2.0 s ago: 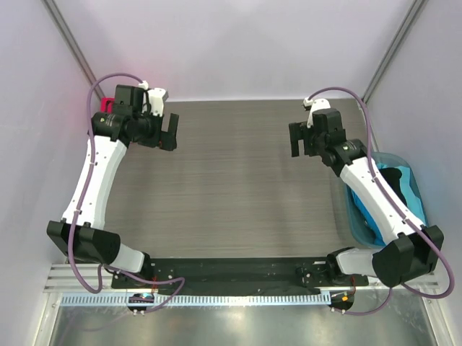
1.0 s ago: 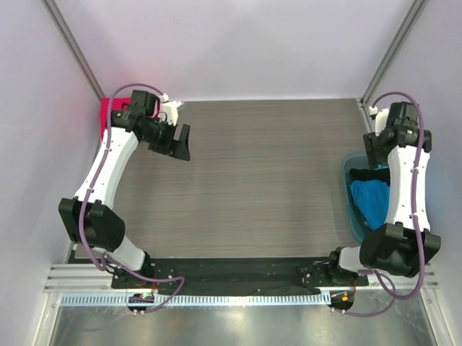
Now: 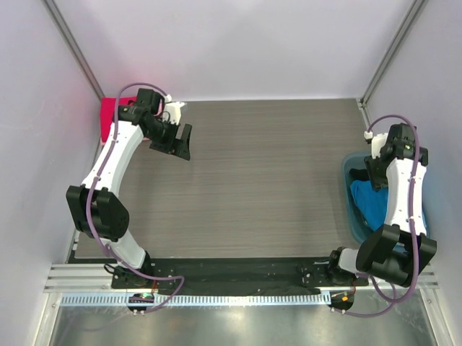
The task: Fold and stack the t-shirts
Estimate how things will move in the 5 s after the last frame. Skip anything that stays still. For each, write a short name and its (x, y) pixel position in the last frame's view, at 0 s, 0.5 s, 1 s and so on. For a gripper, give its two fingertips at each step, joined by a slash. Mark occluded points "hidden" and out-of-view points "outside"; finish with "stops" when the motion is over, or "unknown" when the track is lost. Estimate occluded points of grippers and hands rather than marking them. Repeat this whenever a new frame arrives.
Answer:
blue t-shirt: (380, 207) (381, 205) (374, 180) (352, 146) (284, 137) (263, 150) (267, 156) stops
robot's left gripper: (171, 153)/(190, 158) (171, 154)/(190, 159) (167, 150)/(186, 156) (151, 137)/(174, 144) (156, 107)/(178, 114) (163, 140)/(183, 144) (169, 154)/(188, 156) (147, 159)/(168, 158) (141, 159)/(161, 156) stops
robot's right gripper: (377, 190)/(389, 188) (385, 191)/(385, 191) (417, 125)/(417, 125) (381, 81)/(381, 81) (281, 116)/(281, 116) (280, 134)/(280, 134) (281, 145)/(286, 138) (246, 155)/(249, 150) (250, 150)/(253, 144) (252, 152)/(254, 148) (250, 130)/(250, 130)

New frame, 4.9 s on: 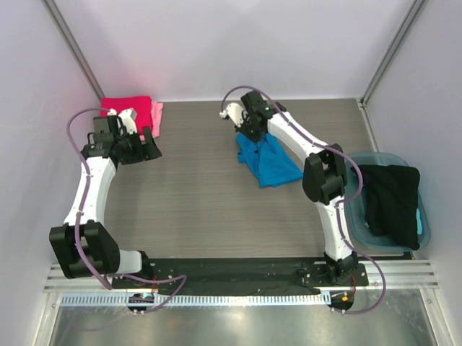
blue t-shirt: (268, 157) (268, 157) (268, 157) (268, 157) (266, 155) (246, 112) (251, 124) (263, 149) (263, 149) (263, 149) (267, 179)
robot's left gripper: (142, 157)/(160, 153) (145, 154)/(163, 149) (140, 152)/(158, 147) (140, 153)/(158, 147) (139, 153)/(157, 148) (140, 153)/(156, 148) (154, 136)/(171, 134) (208, 168)/(219, 177) (212, 180)/(220, 192) (214, 180)/(214, 181) (166, 163)/(166, 163)
robot's right gripper: (251, 139)/(251, 139) (253, 99)/(258, 92) (255, 142)/(258, 136) (257, 142)/(261, 137) (257, 136)/(257, 136) (238, 74)/(238, 74) (298, 23)/(298, 23) (305, 91)/(305, 91) (303, 92)/(303, 92) (307, 95)/(307, 95) (331, 125)/(331, 125)

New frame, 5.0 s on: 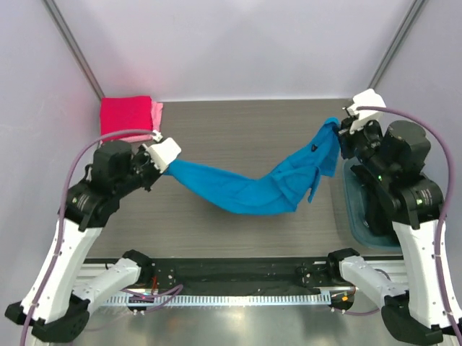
blue t-shirt: (267, 182) (250, 194) (247, 193) (247, 193) (247, 193) (247, 193) (247, 193) (248, 192) (255, 187) stops
robot's left gripper: (164, 163)/(164, 163) (181, 160)/(181, 160) (175, 146)/(183, 151) (172, 146)/(186, 155) (172, 147)/(186, 156) (172, 147)/(186, 156) (172, 148)/(186, 157) (171, 147)/(184, 156) (168, 164)/(180, 175) (181, 169)/(192, 179) (190, 169)/(200, 178)
robot's right gripper: (333, 125)/(333, 125) (304, 158)/(313, 154) (308, 179)/(313, 175) (307, 202)/(312, 199) (308, 205)/(314, 201) (307, 205)/(312, 202) (307, 205)/(310, 203) (311, 191)/(311, 191) (306, 131)/(306, 131) (302, 126)/(302, 126) (302, 128)/(302, 128)

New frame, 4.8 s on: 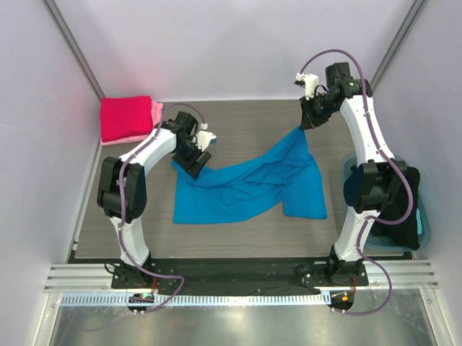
blue t-shirt: (256, 186) (256, 186) (253, 184) (251, 183) (251, 183) (251, 183) (251, 183) (251, 183) (251, 181) (239, 161) (239, 146)
robot's left gripper: (186, 169)/(197, 178) (197, 174)/(205, 182) (210, 153)/(211, 154) (189, 158)/(196, 163) (176, 156)/(183, 159) (178, 164)/(184, 165) (179, 168)/(184, 169) (180, 169)/(182, 170) (179, 165)/(179, 165) (151, 120)/(151, 120) (110, 106)/(110, 106)
robot's right gripper: (302, 128)/(302, 128) (302, 128)/(302, 128) (303, 128)/(303, 128) (304, 128)/(304, 128) (304, 128)/(304, 128) (304, 129)/(304, 129) (304, 130)/(304, 130) (304, 130)/(304, 130) (305, 129)/(305, 129) (334, 98)/(334, 98) (367, 98)/(367, 98)

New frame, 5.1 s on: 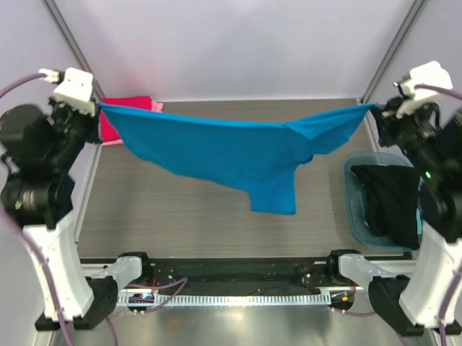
blue t-shirt: (240, 145) (260, 214) (243, 216) (241, 197) (245, 174) (252, 156) (252, 159) (252, 163) (253, 165) stops
robot's left gripper: (99, 105)/(100, 105) (42, 167)/(43, 167) (108, 117)/(108, 117) (155, 129)/(155, 130) (167, 114)/(167, 114) (175, 107)/(175, 107) (176, 109)/(176, 109) (176, 123)/(176, 123) (174, 134)/(175, 134) (173, 144)/(174, 145) (166, 125)/(171, 127)
robot's right gripper: (375, 105)/(375, 105) (440, 174)/(440, 174) (380, 84)/(380, 84) (317, 114)/(317, 114) (312, 94)/(312, 94) (313, 96)/(313, 96) (317, 100)/(317, 100) (318, 115)/(318, 115) (317, 118)/(317, 118) (307, 140)/(307, 140) (321, 119)/(326, 117)

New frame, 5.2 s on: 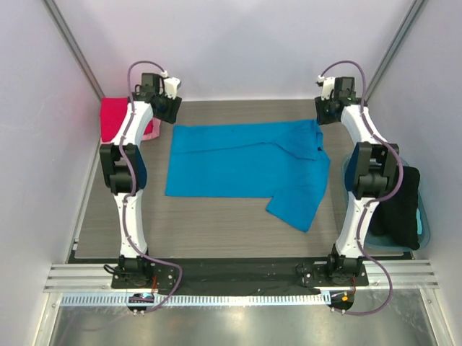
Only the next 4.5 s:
blue t-shirt: (253, 167) (253, 167) (253, 167) (253, 167) (253, 167) (253, 167) (253, 165) (255, 127) (260, 133) (259, 174)
robot's left gripper: (164, 116)/(175, 120) (165, 125)/(176, 128) (167, 123)/(177, 125) (168, 123)/(178, 125) (173, 127)/(180, 128) (177, 129)/(178, 129) (176, 126)/(177, 126) (166, 94)/(167, 94) (151, 101)/(151, 101) (115, 121)/(115, 121)
robot's right gripper: (318, 122)/(324, 120) (313, 119)/(321, 118) (310, 121)/(318, 120) (309, 122)/(317, 121) (308, 123)/(317, 122) (312, 122)/(313, 122) (315, 119)/(315, 119) (331, 80)/(331, 80) (348, 89)/(348, 89) (396, 118)/(396, 118)

